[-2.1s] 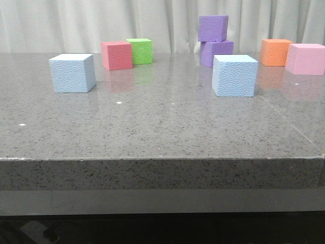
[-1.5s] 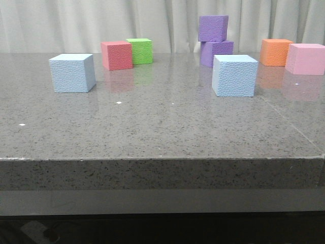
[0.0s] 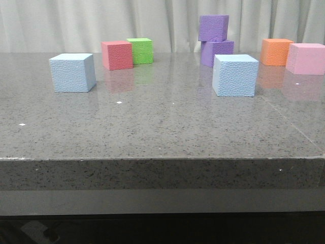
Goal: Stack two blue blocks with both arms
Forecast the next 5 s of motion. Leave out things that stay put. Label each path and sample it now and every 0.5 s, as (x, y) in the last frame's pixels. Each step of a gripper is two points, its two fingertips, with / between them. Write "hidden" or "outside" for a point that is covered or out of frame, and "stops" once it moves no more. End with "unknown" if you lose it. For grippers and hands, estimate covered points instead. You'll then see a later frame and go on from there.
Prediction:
light blue foam block: (235, 75) (235, 75) (235, 75) (235, 75) (235, 75) (218, 64) (172, 63) (164, 79) stops
robot's right gripper: outside outside outside/(319, 7) (226, 29)/(263, 34) (213, 62)/(246, 65) (199, 61)/(227, 63) (153, 58)/(182, 60) (140, 72)/(177, 74) (174, 3)/(215, 1) outside outside

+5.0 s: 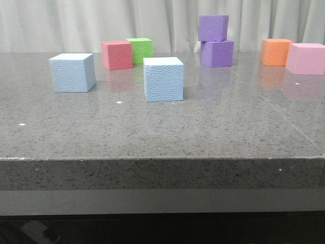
light blue foam block: (73, 73) (73, 73) (73, 73) (73, 73) (73, 73) (83, 51) (123, 25) (161, 21) (164, 30) (166, 38) (166, 41)
robot's left gripper: outside outside (34, 29)/(70, 36) (53, 60)/(86, 63) (61, 68)/(85, 70) (58, 52)/(82, 55) (121, 11)/(134, 17) (159, 12)/(164, 24) (162, 16)/(164, 30) (165, 31)/(166, 45) (166, 31)/(168, 49)

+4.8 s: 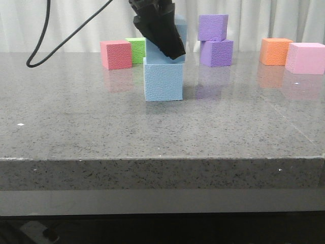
robot's left gripper: (165, 32)/(167, 49) (164, 12)/(167, 30) outside outside outside outside outside outside outside outside outside

